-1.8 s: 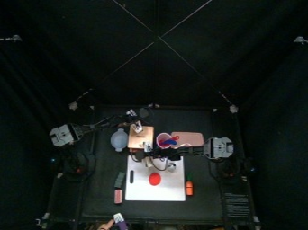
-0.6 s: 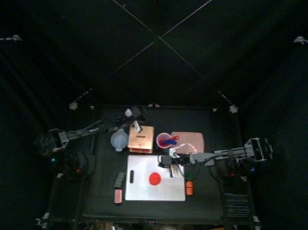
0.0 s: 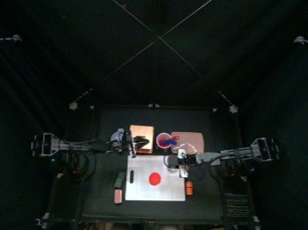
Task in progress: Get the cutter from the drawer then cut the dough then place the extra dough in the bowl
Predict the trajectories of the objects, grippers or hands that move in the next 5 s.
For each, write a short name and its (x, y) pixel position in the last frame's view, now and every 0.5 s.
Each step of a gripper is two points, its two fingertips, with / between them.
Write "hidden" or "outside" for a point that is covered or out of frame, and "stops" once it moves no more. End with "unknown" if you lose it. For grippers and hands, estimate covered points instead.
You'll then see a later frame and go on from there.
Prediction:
metal cookie cutter: (172, 167) hidden hidden hidden hidden hidden hidden hidden hidden (154, 178) (154, 178)
robot's left gripper: (146, 140)/(147, 147) (143, 143)/(144, 150) (143, 145)/(143, 151) (143, 145)/(144, 151) (143, 145)/(144, 151) (142, 144)/(143, 150) (141, 145)/(142, 151) (141, 145)/(142, 151) (141, 145)/(142, 151) (140, 144)/(142, 151) (142, 154)/(142, 165)
robot's right gripper: (171, 167)/(171, 165) (171, 170)/(170, 162) (171, 170)/(170, 162) (170, 168)/(169, 164) (162, 175)/(161, 171) (156, 176)/(156, 172) (155, 176)/(154, 172) (155, 177)/(154, 174) (154, 179)/(153, 175) (154, 182)/(153, 172) (158, 180)/(157, 170)

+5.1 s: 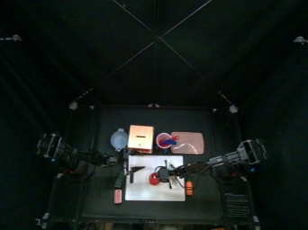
robot's left gripper: (143, 157)/(143, 168) (151, 170)/(151, 182) (152, 171)/(153, 183) (152, 171)/(152, 183) (152, 170)/(153, 181) (152, 173)/(153, 181) (151, 173)/(152, 181) (151, 177)/(151, 183) (151, 176)/(151, 182) (151, 172)/(151, 180) (155, 172)/(154, 184)
robot's right gripper: (160, 181)/(158, 171) (164, 180)/(161, 171) (160, 183)/(156, 174) (158, 181)/(156, 171) (159, 183)/(157, 174) (159, 181)/(157, 175) (158, 180)/(157, 176) (160, 183)/(159, 180) stops

